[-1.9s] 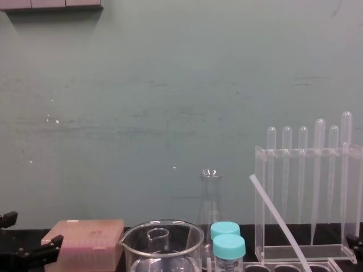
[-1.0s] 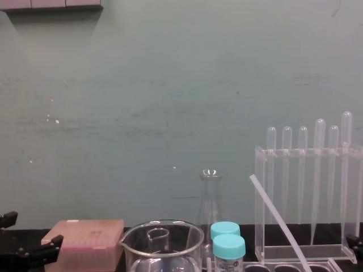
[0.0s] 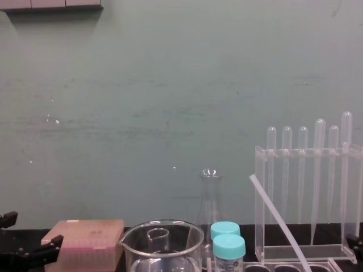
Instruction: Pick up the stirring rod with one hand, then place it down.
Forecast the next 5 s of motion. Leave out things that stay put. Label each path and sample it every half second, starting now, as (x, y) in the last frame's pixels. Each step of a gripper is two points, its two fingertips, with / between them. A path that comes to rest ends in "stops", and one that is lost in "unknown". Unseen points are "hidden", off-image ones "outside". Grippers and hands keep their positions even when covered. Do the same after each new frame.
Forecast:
white stirring rod: (290, 239) (290, 239) (290, 239) (290, 239) (290, 239) (290, 239) (290, 239) (290, 238) (296, 206) (301, 174) (306, 142)
right black gripper: (349, 240)/(362, 222) (347, 181)/(362, 160) (288, 116)/(335, 94) (239, 173)/(275, 157) (245, 204)/(281, 187) (243, 216)/(276, 199) (248, 213)/(271, 201) (254, 210)/(267, 203) (264, 175)/(275, 168) (274, 139)/(284, 134) (284, 103)/(293, 99)

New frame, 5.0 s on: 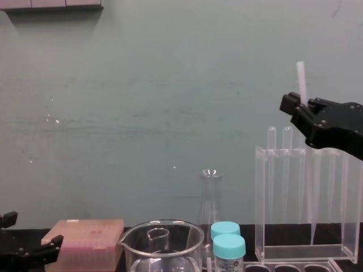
white stirring rod: (306, 142) (311, 157) (314, 163) stops
right black gripper: (284, 103)/(293, 99) (289, 118)/(298, 114) (291, 123)/(299, 119) stops

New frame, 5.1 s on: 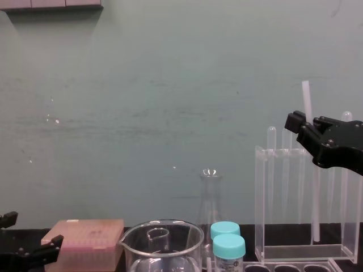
white stirring rod: (312, 161) (305, 176) (299, 199) (296, 221) (295, 228) (292, 236) (291, 239) stops
right black gripper: (289, 121)/(297, 117) (280, 135)/(288, 131) (272, 160)/(279, 156) (265, 186)/(271, 182) (263, 193)/(270, 188) (258, 194)/(270, 185) (252, 198)/(274, 182) (256, 177)/(288, 157) (293, 141)/(332, 125) (326, 200)/(362, 182) (326, 206)/(362, 189)

